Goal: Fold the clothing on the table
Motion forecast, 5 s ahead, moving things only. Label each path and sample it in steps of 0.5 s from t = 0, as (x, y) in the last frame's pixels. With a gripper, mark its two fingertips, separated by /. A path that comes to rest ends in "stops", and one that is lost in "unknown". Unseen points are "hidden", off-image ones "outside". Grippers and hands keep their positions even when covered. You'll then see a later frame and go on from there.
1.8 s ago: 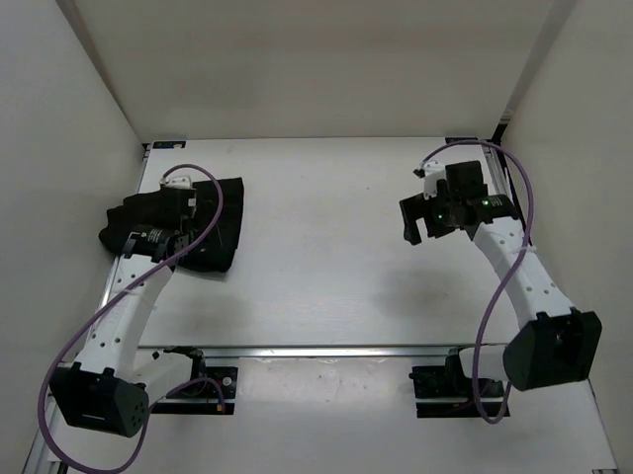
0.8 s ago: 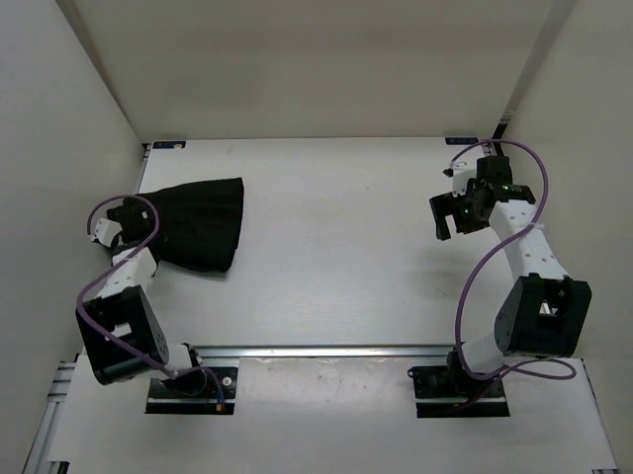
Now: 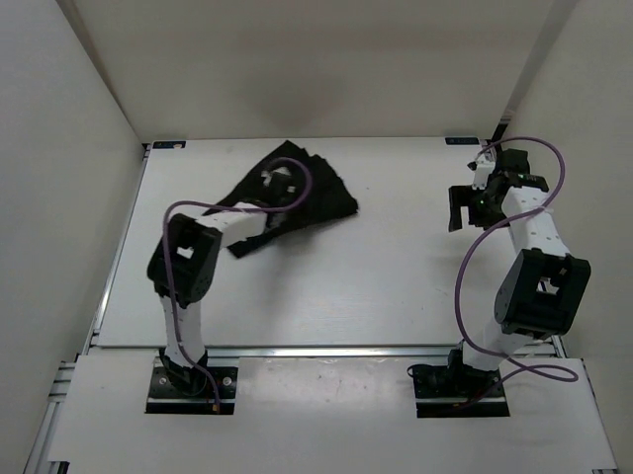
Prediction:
black pleated skirt: (287, 198) (324, 198) (348, 198) (348, 198) (353, 195) (362, 190) (366, 193) (383, 203) stops
robot's left gripper: (292, 227)/(312, 219) (219, 217)/(243, 200) (201, 252)/(226, 234) (195, 271)/(221, 255) (193, 276)/(220, 262) (195, 275)/(220, 262) (217, 268)/(240, 257) (252, 249)/(280, 242) (298, 188)/(322, 179) (318, 201)/(337, 185) (329, 198)/(344, 176)
robot's right gripper: (450, 229)/(482, 228) (388, 192)/(413, 179) (309, 227)/(324, 208) (282, 238)/(292, 214) (282, 223)/(291, 204) (292, 201)/(292, 201) (402, 225)/(418, 220) (419, 268)/(452, 266) (424, 259)/(453, 264) stops

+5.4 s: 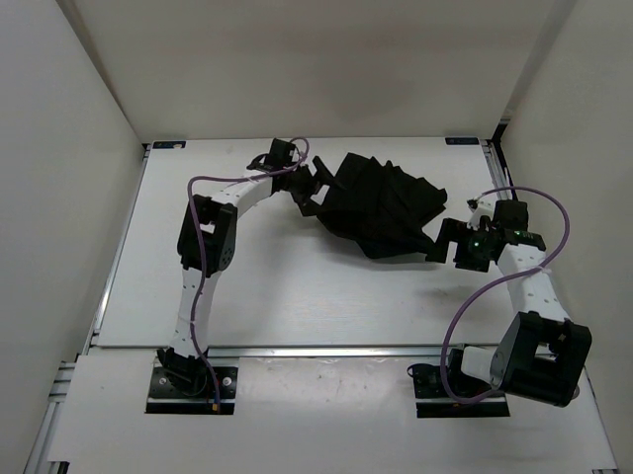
black pleated skirt: (381, 205) (372, 211) (372, 214) (372, 214) (372, 214) (370, 212) (373, 215) (372, 217) (366, 199) (357, 199) (350, 274)
robot's left gripper: (329, 211)/(344, 190) (310, 234)/(328, 215) (288, 240)/(305, 219) (288, 247)/(303, 226) (297, 237)/(313, 217) (303, 236)/(319, 218) (307, 239)/(325, 224) (315, 247)/(315, 247) (311, 184)/(311, 184) (291, 240)/(291, 240) (263, 289)/(283, 279)
robot's right gripper: (428, 257)/(456, 264) (428, 260)/(456, 267) (416, 256)/(438, 266) (411, 259)/(426, 276) (407, 252)/(420, 266) (413, 240)/(413, 240) (414, 244)/(414, 244) (415, 243)/(415, 243) (415, 193)/(415, 193) (416, 234)/(416, 234) (414, 282)/(440, 289)

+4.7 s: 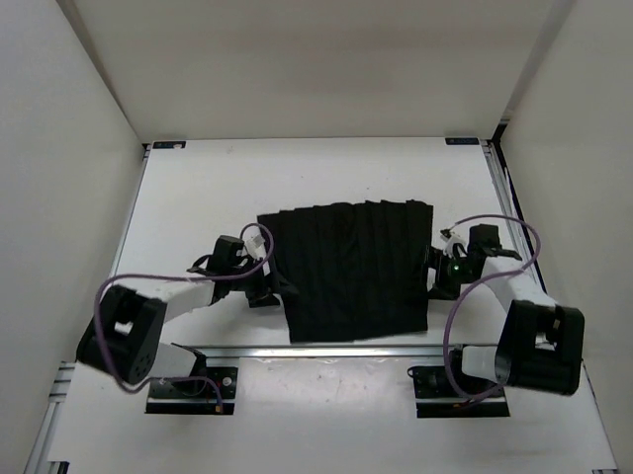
black pleated skirt: (351, 270) (349, 276) (348, 277) (352, 263) (356, 250) (356, 247) (353, 232) stops
robot's left gripper: (279, 301)/(297, 291) (270, 303)/(292, 294) (280, 303)/(303, 294) (288, 288)/(289, 287) (282, 258)/(299, 248) (283, 274)/(299, 265) (286, 272)/(304, 262) (284, 293)/(305, 284) (295, 290)/(312, 283) (299, 298)/(299, 298) (296, 284)/(296, 284)
robot's right gripper: (403, 286)/(425, 295) (421, 287)/(437, 290) (420, 288)/(443, 292) (429, 277)/(429, 277) (417, 267)/(432, 269) (417, 271)/(417, 271) (413, 240)/(429, 243) (415, 275)/(432, 281) (408, 277)/(422, 280) (415, 278)/(415, 278) (422, 284)/(422, 284)

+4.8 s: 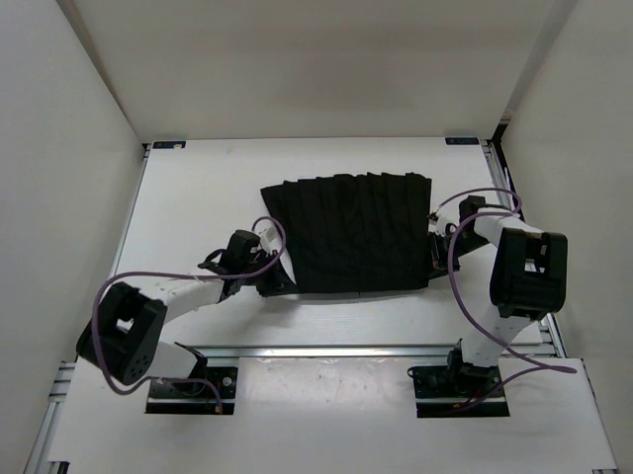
black pleated skirt: (353, 232) (355, 233) (357, 229) (360, 221) (360, 222) (360, 225) (360, 226) (360, 226) (360, 224) (364, 224) (368, 223)
robot's left gripper: (297, 290)/(297, 290) (290, 286)/(290, 286) (291, 201)/(292, 199) (273, 175)/(286, 156) (320, 183)/(345, 187) (315, 195)/(339, 207) (314, 199)/(338, 213) (313, 199)/(330, 209) (319, 203)/(325, 206) (293, 201)/(299, 203) (287, 196)/(308, 199)
robot's right gripper: (420, 280)/(420, 280) (425, 281)/(425, 281) (423, 201)/(429, 202) (442, 192)/(462, 198) (423, 196)/(441, 194) (422, 198)/(439, 196) (412, 201)/(426, 198) (398, 206)/(411, 203) (407, 205)/(407, 205) (418, 202)/(418, 202) (425, 202)/(425, 202)

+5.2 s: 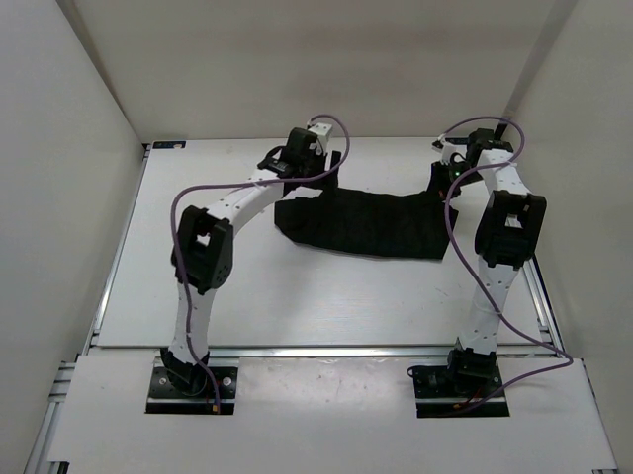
black pleated skirt: (368, 223) (368, 223) (368, 223) (366, 222) (365, 222) (360, 249) (356, 255) (357, 257) (355, 256) (353, 254) (351, 252)
robot's left gripper: (310, 178)/(335, 184) (320, 186)/(344, 193) (315, 191)/(337, 198) (322, 195)/(327, 196) (323, 192)/(326, 193) (307, 227)/(309, 228) (297, 232)/(303, 233) (297, 235)/(308, 237) (312, 208)/(312, 208) (309, 288)/(309, 288) (291, 273)/(291, 273)
robot's right gripper: (422, 203)/(422, 203) (419, 202)/(419, 202) (417, 203)/(417, 203) (414, 203)/(414, 203) (418, 202)/(418, 202) (424, 228)/(424, 228) (423, 236)/(423, 236) (426, 233)/(428, 233) (441, 203)/(441, 203) (407, 259)/(407, 259) (419, 241)/(419, 241)

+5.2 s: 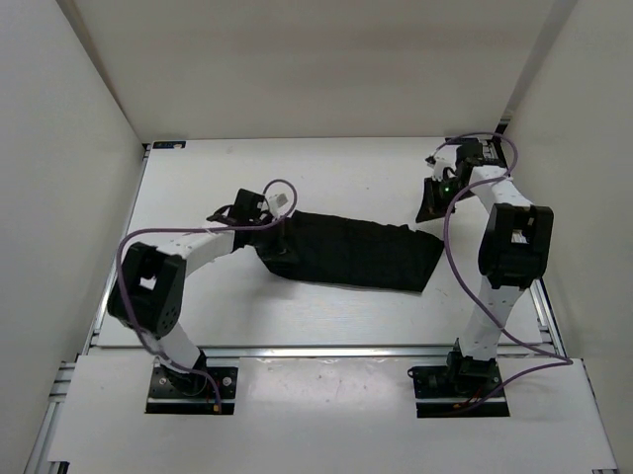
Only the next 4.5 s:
black pleated skirt: (350, 251) (350, 251) (337, 250) (336, 250) (336, 247) (335, 239) (334, 238) (338, 236) (344, 234) (350, 231)
robot's left gripper: (299, 260)/(299, 260) (297, 257)/(297, 257) (287, 245)/(287, 245) (292, 238)/(297, 237) (275, 244)/(281, 242) (281, 246)/(287, 244) (308, 216)/(314, 215) (313, 239)/(320, 237) stops
robot's right gripper: (416, 221)/(416, 221) (392, 233)/(392, 233) (399, 250)/(399, 250) (379, 225)/(379, 225) (382, 245)/(382, 245) (386, 204)/(390, 204) (412, 229)/(428, 247) (406, 232)/(422, 252) (397, 234)/(403, 240) (410, 232)/(410, 232)

